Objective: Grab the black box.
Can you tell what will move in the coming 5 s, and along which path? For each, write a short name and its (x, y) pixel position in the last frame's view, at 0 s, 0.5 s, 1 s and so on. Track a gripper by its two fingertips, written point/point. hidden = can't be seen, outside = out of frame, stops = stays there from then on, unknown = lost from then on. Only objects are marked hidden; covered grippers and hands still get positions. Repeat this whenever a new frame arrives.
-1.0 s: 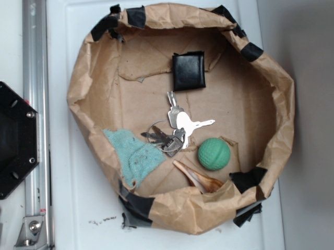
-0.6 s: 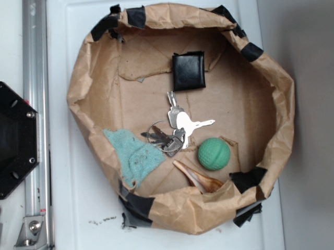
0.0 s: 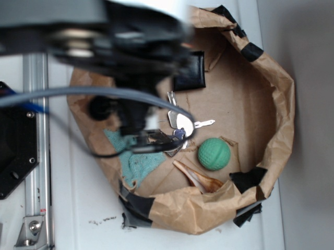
robot gripper: (150, 125)/(154, 65) (161, 124)/(168, 69) (163, 124)/(171, 70) (169, 110)/(176, 61) (174, 97)/(180, 51) (184, 96)/(188, 51) (190, 96)/(193, 51) (183, 94)/(185, 54) (185, 115)/(188, 76) (177, 117)/(183, 71) (170, 110)/(180, 63)

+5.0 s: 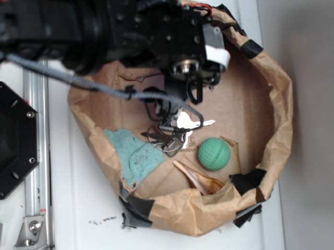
black box: (189, 71) (189, 64) (196, 59) (208, 64) (207, 64) (209, 64) (221, 68) (230, 70) (230, 70) (211, 70) (211, 83)
robot gripper: (170, 110)/(180, 63) (162, 91)/(169, 46) (171, 85)/(174, 42) (187, 93)/(193, 48) (175, 97)/(185, 51) (190, 96)/(196, 50) (204, 101)/(209, 55) (214, 104)/(219, 59) (216, 98)/(220, 60) (196, 99)/(200, 62) (194, 114)/(198, 73)

